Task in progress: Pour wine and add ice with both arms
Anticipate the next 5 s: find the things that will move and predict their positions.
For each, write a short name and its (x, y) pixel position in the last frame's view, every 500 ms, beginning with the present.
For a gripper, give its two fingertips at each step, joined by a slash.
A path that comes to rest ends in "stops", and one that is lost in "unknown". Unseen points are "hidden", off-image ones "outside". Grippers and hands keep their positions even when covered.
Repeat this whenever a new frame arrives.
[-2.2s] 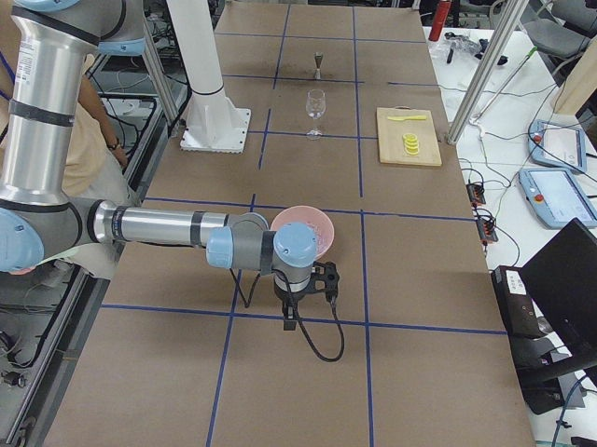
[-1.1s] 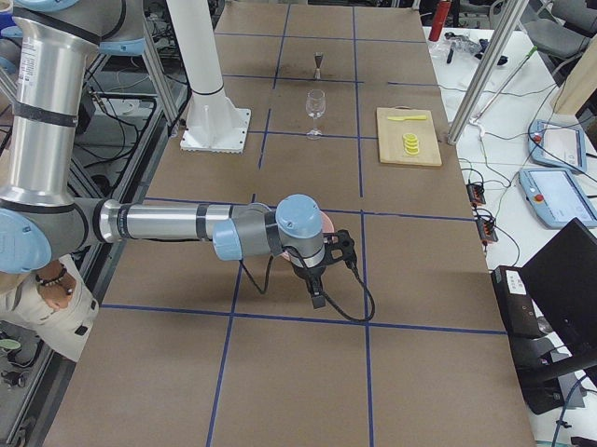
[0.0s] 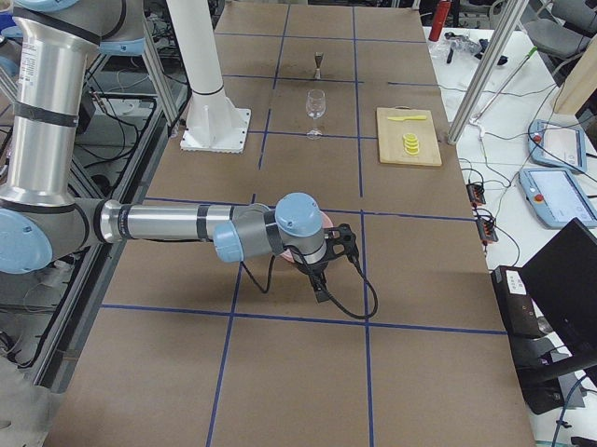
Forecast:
robot's left gripper: outside/(335, 4) (339, 20)/(331, 26) (328, 38)/(322, 46) (318, 52)/(313, 61) (317, 62)/(313, 71) (318, 65)/(314, 74) (319, 67)/(317, 73) stops

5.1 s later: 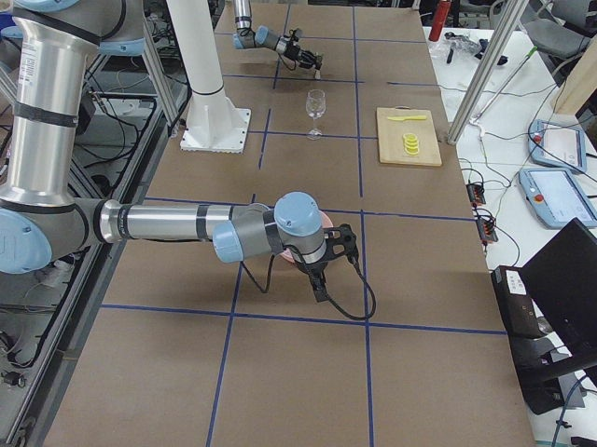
steel jigger: (318, 66) (318, 66) (320, 66) (323, 66) (325, 65) (330, 66) (334, 68) (335, 70) (333, 74) stops
robot's left gripper: (320, 68)/(319, 71) (320, 69)/(319, 72) (320, 68)/(319, 70) (322, 65)/(321, 67) (328, 68)/(326, 71) (332, 69)/(331, 72) (337, 72)/(335, 75) (340, 74)/(337, 79) (335, 79)/(333, 83) (332, 83)/(329, 87) (331, 82)/(329, 87)

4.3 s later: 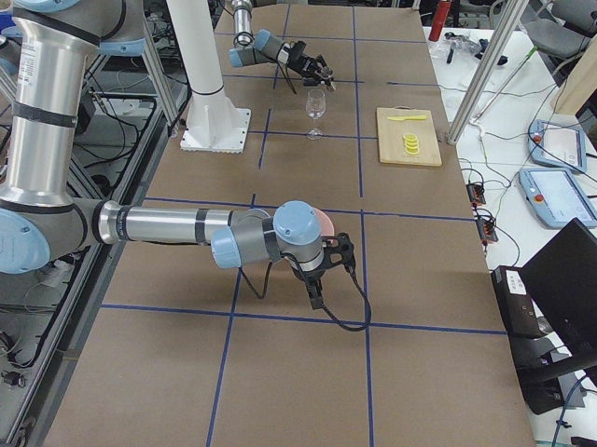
steel jigger: (329, 77) (329, 76) (329, 75) (328, 75) (329, 74) (329, 74) (328, 71) (326, 68) (324, 64) (323, 59) (324, 54)
robot's left gripper: (333, 82)/(331, 86) (331, 83)/(329, 88) (332, 80)/(329, 85) (333, 77)/(331, 81) (333, 75)/(332, 80) (333, 75)/(332, 79) (332, 75)/(330, 79) (331, 70)/(330, 75) (330, 74)/(327, 78) (325, 60)/(322, 64) (326, 58)/(323, 60)

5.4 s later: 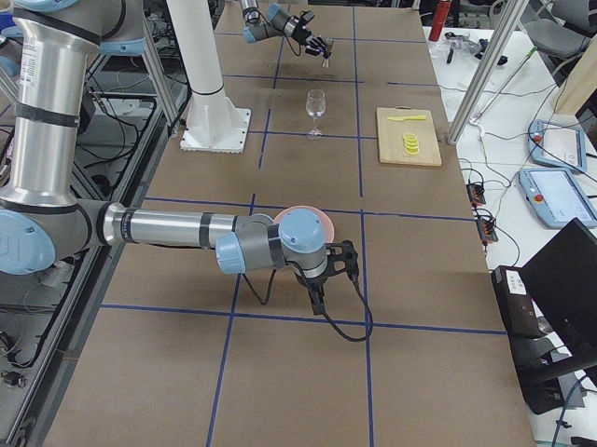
steel jigger: (327, 53) (327, 57) (327, 61) (323, 63) (320, 66) stops
robot's left gripper: (329, 58)/(327, 60) (332, 59)/(331, 60) (329, 64)/(328, 66) (324, 69)/(323, 71) (321, 70)/(320, 72) (321, 70)/(319, 73) (322, 61)/(317, 70) (325, 51)/(320, 59) (332, 45)/(325, 55) (358, 25)/(350, 38) outside/(370, 10)

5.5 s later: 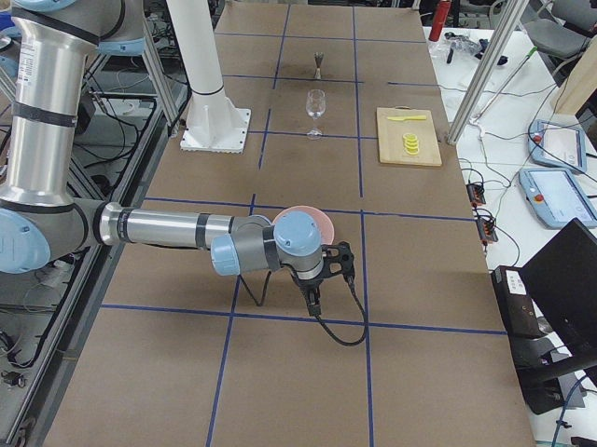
clear ice cube: hidden hidden (296, 240) (296, 240) (296, 240) (296, 240) (296, 240) (296, 240) (303, 214) (312, 181) (322, 148)
robot's left gripper: outside/(353, 3) outside/(327, 3) stops
robot's right gripper: (312, 275)/(316, 308) (315, 268)/(319, 300) (320, 234)/(322, 264) (316, 214)/(317, 241) (310, 212)/(311, 236) (302, 221)/(302, 238) (297, 228)/(298, 244) (298, 232)/(299, 242) (300, 224)/(300, 230) (309, 194)/(310, 200) (322, 146)/(323, 152)

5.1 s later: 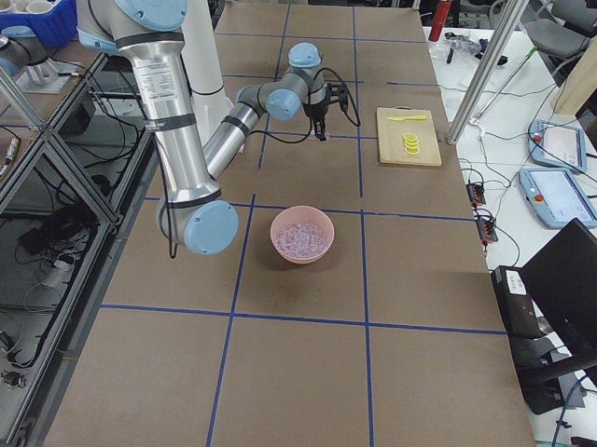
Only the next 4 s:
clear ice cube: (324, 140) (321, 103) (318, 97) (315, 93) (314, 96) (314, 101) (316, 109) stops
robot's right gripper: (323, 133)/(323, 138) (321, 100)/(321, 104) (321, 90)/(321, 94) (316, 91)/(316, 95) (314, 89)/(314, 96) (314, 85)/(314, 100) (334, 107)/(337, 122) (344, 164)/(352, 182) (330, 242)/(335, 267)

